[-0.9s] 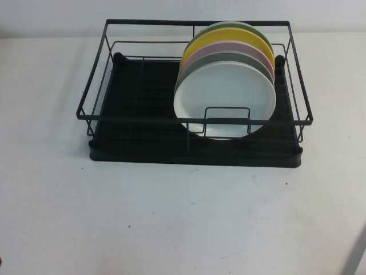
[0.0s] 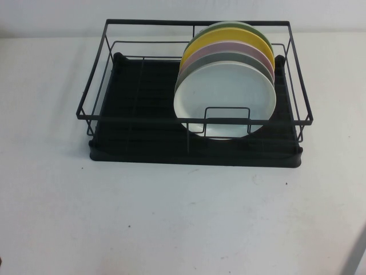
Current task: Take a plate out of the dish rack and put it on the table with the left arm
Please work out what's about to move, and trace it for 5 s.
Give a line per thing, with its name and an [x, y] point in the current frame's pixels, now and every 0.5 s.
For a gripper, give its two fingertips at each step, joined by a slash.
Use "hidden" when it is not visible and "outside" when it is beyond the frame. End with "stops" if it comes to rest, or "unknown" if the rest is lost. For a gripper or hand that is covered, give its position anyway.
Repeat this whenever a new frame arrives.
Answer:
white plate: [225, 100] [225, 100] [225, 100] [225, 100] [225, 100] [225, 100] [225, 100] [225, 101] [226, 100] [227, 99] [235, 82]
robot's left gripper: outside outside outside [4, 231]/[4, 231] [45, 139]/[45, 139] [125, 25]/[133, 37] [224, 52]/[235, 74] [222, 57]/[232, 77] [221, 65]/[231, 84] [222, 69]/[226, 77] [226, 36]/[228, 40]

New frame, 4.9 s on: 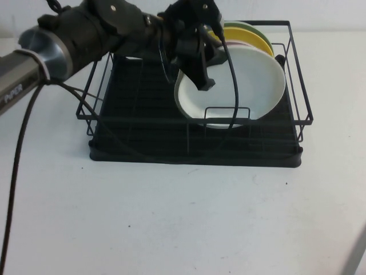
white plate: [232, 87] [249, 62] [220, 132] [190, 202] [195, 213] stops
robot's left gripper: [224, 52]/[226, 57] [224, 14]/[227, 18] [188, 189]/[191, 191] [161, 176]/[164, 176] [155, 184]/[170, 186] [129, 126]/[136, 130] [89, 174]/[89, 174] [67, 239]/[67, 239] [23, 242]/[23, 242] [5, 263]/[5, 263] [5, 264]/[5, 264]

